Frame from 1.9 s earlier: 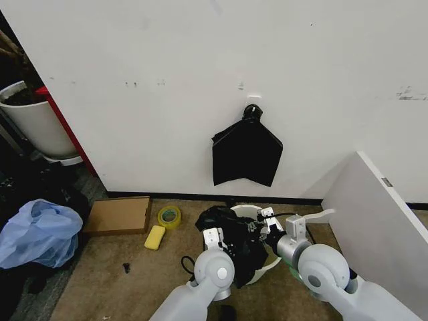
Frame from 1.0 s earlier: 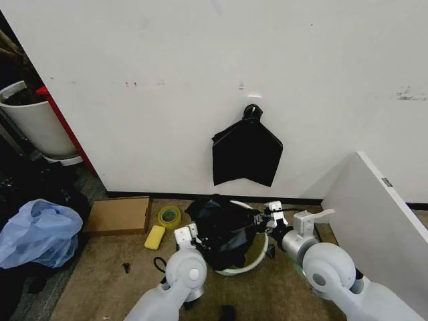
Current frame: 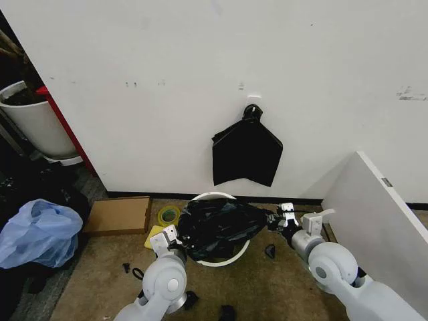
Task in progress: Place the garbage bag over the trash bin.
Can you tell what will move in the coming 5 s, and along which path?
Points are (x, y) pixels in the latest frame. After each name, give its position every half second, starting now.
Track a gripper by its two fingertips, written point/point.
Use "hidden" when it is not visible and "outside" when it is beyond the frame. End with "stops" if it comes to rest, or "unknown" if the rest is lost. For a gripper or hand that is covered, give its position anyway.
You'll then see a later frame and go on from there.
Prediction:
black garbage bag: (220, 228) (219, 231) (218, 235) (224, 243) (228, 249) (233, 253) (232, 254) (233, 252) (232, 247) (226, 241) (221, 235)
white round trash bin: (215, 229) (215, 232) (215, 236) (220, 245) (225, 251) (229, 254) (228, 256) (229, 257) (227, 249) (222, 244) (218, 240)
robot's left gripper: (185, 236)/(185, 236) (184, 238)/(184, 238) (183, 241)/(183, 241) (188, 241)/(189, 241) (192, 244)/(192, 244) (197, 247)/(197, 247) (195, 247)/(195, 247) (194, 241)/(195, 241) (196, 229)/(196, 229) (197, 228)/(197, 228) (189, 227)/(189, 228)
robot's right gripper: (263, 210)/(263, 210) (260, 208)/(252, 211) (265, 193)/(245, 207) (247, 204)/(232, 230) (234, 213)/(223, 239) (231, 228)/(228, 236) (227, 232)/(227, 232) (243, 204)/(243, 204) (252, 209)/(252, 210) (254, 209)/(252, 210) (267, 204)/(254, 208)

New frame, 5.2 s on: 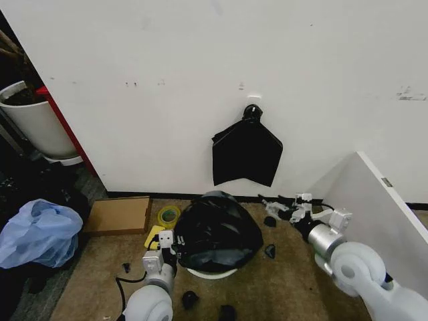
black garbage bag: (218, 233) (219, 217) (226, 207) (225, 202) (224, 203) (223, 204) (220, 205) (215, 205) (211, 206) (207, 206) (204, 205)
white round trash bin: (215, 237) (217, 222) (224, 211) (223, 205) (222, 206) (221, 206) (220, 206) (217, 204) (214, 204) (209, 205) (205, 203)
robot's left gripper: (184, 228)/(184, 228) (185, 217)/(185, 217) (190, 207)/(190, 207) (190, 204)/(190, 204) (196, 207)/(196, 207) (191, 208)/(191, 208) (188, 205)/(188, 205) (189, 204)/(189, 204) (181, 212)/(181, 212) (179, 215)/(179, 214) (172, 208)/(172, 208)
robot's right gripper: (278, 195)/(262, 196) (254, 233)/(232, 227) (248, 240)/(228, 231) (239, 239)/(221, 228) (232, 233)/(223, 227) (229, 233)/(229, 233) (225, 249)/(225, 249) (231, 251)/(231, 251) (248, 243)/(248, 243) (250, 241)/(247, 241) (262, 236)/(246, 240)

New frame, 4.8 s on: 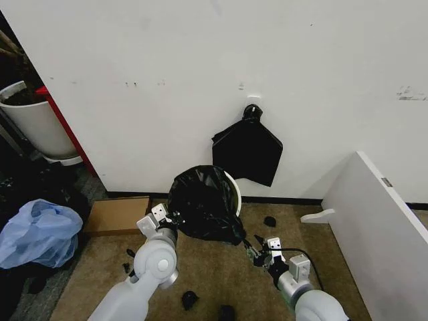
black garbage bag: (205, 205) (203, 207) (211, 214) (213, 215) (214, 215) (213, 213) (215, 212) (216, 211) (214, 210) (210, 207) (207, 207)
white round trash bin: (206, 203) (205, 203) (213, 209) (215, 211) (216, 212) (215, 210) (213, 210) (214, 209) (213, 206) (209, 204) (207, 204)
robot's left gripper: (177, 211)/(177, 211) (174, 209)/(174, 209) (181, 213)/(181, 213) (182, 212)/(182, 211) (183, 211)/(183, 211) (182, 211)/(182, 211) (178, 210)/(178, 210) (179, 207)/(179, 207) (184, 206)/(185, 206) (179, 211)/(179, 211) (175, 212)/(175, 212)
robot's right gripper: (253, 238)/(244, 240) (268, 221)/(243, 224) (239, 218)/(216, 228) (234, 217)/(217, 224) (236, 217)/(228, 220) (241, 221)/(241, 221) (259, 211)/(259, 211) (249, 214)/(249, 214) (252, 214)/(252, 214) (260, 209)/(249, 209) (266, 227)/(245, 226)

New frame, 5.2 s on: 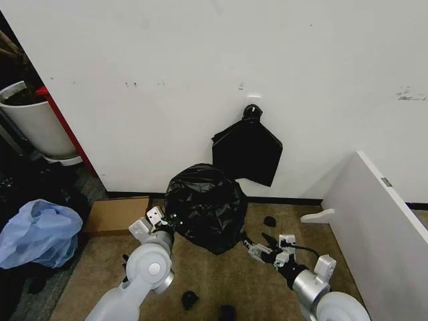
black garbage bag: (206, 207) (209, 208) (210, 209) (214, 212) (216, 214) (211, 214) (221, 221) (232, 225) (242, 229) (249, 234) (255, 239)
white round trash bin: (206, 205) (209, 206) (210, 206) (213, 210) (215, 214) (211, 213) (221, 219) (231, 223) (240, 227) (247, 232) (253, 236)
robot's left gripper: (176, 213)/(176, 213) (178, 215)/(178, 214) (179, 214)/(180, 214) (185, 219)/(185, 219) (187, 224)/(187, 224) (177, 220)/(177, 220) (178, 213)/(178, 213) (198, 217)/(198, 217) (213, 216)/(213, 216) (217, 217)/(218, 217) (224, 222)/(224, 222)
robot's right gripper: (259, 235)/(240, 236) (241, 240)/(229, 242) (239, 239)/(237, 239) (240, 238)/(240, 238) (245, 240)/(243, 241) (264, 241)/(249, 242) (255, 228)/(241, 228) (242, 234)/(242, 234) (238, 228)/(238, 228) (237, 227)/(237, 227) (243, 230)/(243, 230)

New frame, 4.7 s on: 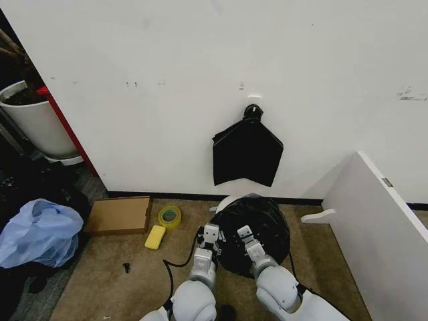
black garbage bag: (251, 236) (258, 241) (263, 245) (267, 249) (270, 254) (273, 258) (280, 265) (280, 266) (261, 248) (227, 223) (221, 226)
white round trash bin: (249, 233) (256, 237) (261, 240) (264, 243) (267, 247) (271, 251) (277, 258) (277, 259) (259, 243) (228, 220) (221, 223)
robot's left gripper: (218, 220)/(219, 220) (226, 222)/(226, 222) (233, 225)/(233, 225) (232, 223)/(232, 223) (235, 229)/(235, 229) (239, 234)/(239, 234) (246, 238)/(247, 238) (245, 239)/(245, 239) (231, 229)/(231, 229) (181, 215)/(181, 215) (194, 229)/(194, 229)
robot's right gripper: (240, 227)/(240, 228) (243, 230)/(243, 231) (250, 229)/(250, 229) (249, 230)/(249, 230) (251, 230)/(251, 230) (255, 231)/(255, 231) (253, 236)/(253, 236) (257, 235)/(257, 235) (249, 229)/(247, 229) (264, 211)/(247, 216) (288, 210)/(258, 214)

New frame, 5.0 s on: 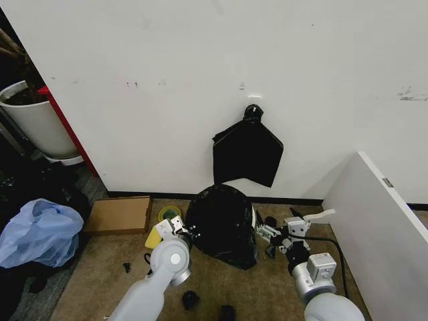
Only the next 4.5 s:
robot's left gripper: (194, 229)/(194, 229) (192, 236)/(198, 232) (179, 227)/(199, 218) (152, 221)/(183, 221) (126, 234)/(162, 233) (130, 232)/(166, 232) stops
robot's right gripper: (288, 210)/(258, 214) (285, 215)/(256, 219) (282, 213)/(254, 216) (304, 218)/(275, 217) (325, 224)/(291, 224) (321, 223)/(286, 225) stops

